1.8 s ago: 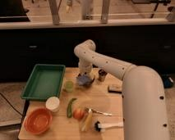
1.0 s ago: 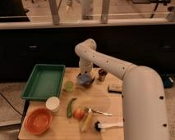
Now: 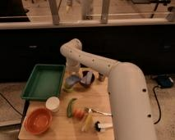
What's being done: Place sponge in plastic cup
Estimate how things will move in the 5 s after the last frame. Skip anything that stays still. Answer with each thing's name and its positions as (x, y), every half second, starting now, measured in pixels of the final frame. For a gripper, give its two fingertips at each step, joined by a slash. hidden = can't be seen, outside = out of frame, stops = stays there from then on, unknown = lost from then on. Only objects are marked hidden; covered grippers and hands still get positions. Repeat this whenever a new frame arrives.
blue sponge: (73, 80) (69, 81) (67, 82) (67, 82) (68, 82) (67, 81) (66, 81) (67, 82) stops
robot's right gripper: (74, 78)/(73, 78) (70, 80)/(69, 80) (68, 80)/(67, 80) (68, 80)/(67, 80) (69, 80)/(68, 80) (74, 81)/(63, 79) (77, 80)/(61, 78) stops

